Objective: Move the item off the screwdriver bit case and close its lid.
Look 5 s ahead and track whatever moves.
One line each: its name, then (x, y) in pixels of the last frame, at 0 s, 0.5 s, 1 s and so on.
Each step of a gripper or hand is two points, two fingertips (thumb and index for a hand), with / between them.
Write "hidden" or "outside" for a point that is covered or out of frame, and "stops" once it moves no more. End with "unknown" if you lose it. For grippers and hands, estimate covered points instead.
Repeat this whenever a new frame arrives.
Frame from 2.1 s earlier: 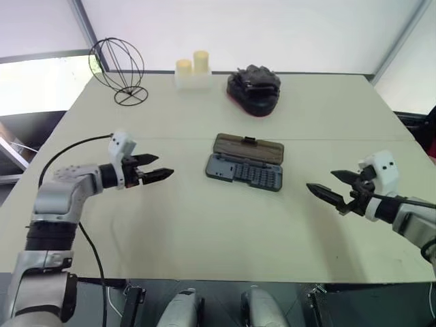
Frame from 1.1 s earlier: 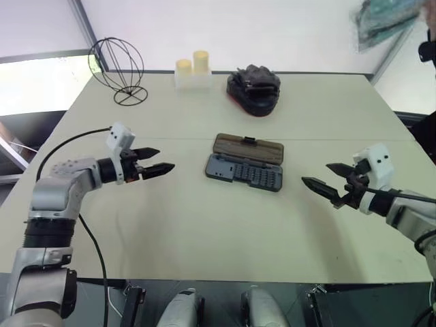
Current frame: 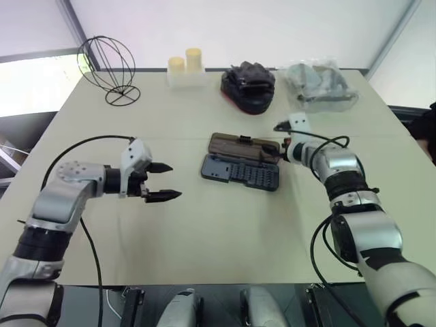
screwdriver bit case with brown lid: (242, 162) (238, 163) (253, 180) (261, 195) (251, 207) (240, 211) (238, 212) (243, 213) stops
left gripper: (173, 169)/(182, 193) (168, 171)/(178, 198) (168, 169)/(180, 195) (172, 170)/(183, 195) (175, 170)/(186, 195) (176, 170)/(187, 196) (176, 170)/(186, 196) (175, 166)/(188, 186) (192, 198)/(198, 208) (206, 229)/(208, 232) (209, 228)/(210, 231)
right gripper: (262, 145)/(260, 159) (266, 147)/(265, 151) (269, 153)/(268, 157) (286, 170)/(285, 174) (279, 179)/(278, 183) (267, 181)/(266, 185) (264, 184)/(262, 190) (290, 165)/(275, 178) (292, 159)/(277, 178) (290, 155)/(277, 178) (275, 163)/(265, 183)
human hand: outside (427, 157)/(426, 162) (434, 159)/(432, 166) outside outside (432, 157)/(432, 166) (431, 156)/(434, 165) (426, 148)/(433, 156) (425, 147)/(433, 155) (424, 147)/(433, 157) (429, 154)/(434, 163)

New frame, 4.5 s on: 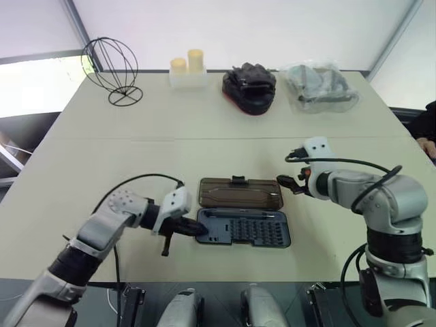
screwdriver bit case with brown lid: (243, 213) (243, 213) (243, 212) (243, 208) (243, 208) (244, 208) (244, 208) (244, 208) (247, 214) (248, 211) (250, 202)
clear plastic bag with gray-green contents: (320, 88) (319, 89) (319, 91) (320, 92) (323, 91) (325, 90) (325, 91) (326, 95) (332, 96) (332, 95) (330, 92)
left gripper: (206, 229)/(208, 232) (209, 228)/(210, 231) (211, 227)/(212, 230) (211, 226)/(212, 229) (209, 225)/(211, 228) (210, 222)/(211, 224) (211, 220)/(213, 223) (212, 222)/(213, 225) (209, 218)/(211, 221) (209, 217)/(211, 220) (205, 190)/(206, 193)
right gripper: (290, 155)/(277, 178) (275, 163)/(265, 183) (263, 171)/(257, 188) (266, 181)/(262, 194) (281, 176)/(275, 185) (276, 131)/(261, 147) (266, 156)/(258, 178) (263, 168)/(260, 178) (277, 182)/(272, 192) (278, 186)/(275, 194) (283, 186)/(281, 193)
human hand: (424, 147)/(433, 157) (429, 154)/(434, 163) (433, 159)/(435, 167) (432, 157)/(435, 165) (432, 153)/(435, 161) (431, 150)/(435, 158) (431, 151)/(435, 159) (431, 155)/(435, 163) outside outside outside

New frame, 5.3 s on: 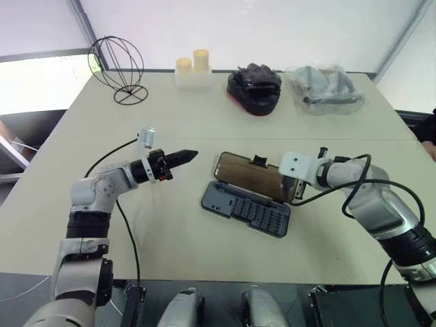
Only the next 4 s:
screwdriver bit case with brown lid: (251, 194) (248, 191) (246, 194) (246, 197) (246, 208) (248, 210) stops
left gripper: (198, 151)/(198, 153) (207, 164)/(208, 166) (216, 168)/(217, 170) (218, 172)/(219, 174) (217, 184)/(219, 187) (217, 165)/(219, 167) (231, 173)/(232, 176) (242, 187)/(242, 190) (244, 194)/(243, 197)
right gripper: (285, 184)/(283, 191) (282, 178)/(280, 186) (279, 178)/(277, 185) (290, 168)/(278, 182) (308, 158)/(286, 175) (282, 191)/(275, 197) (248, 237)/(246, 240) (241, 229)/(240, 233) (238, 228)/(236, 231)

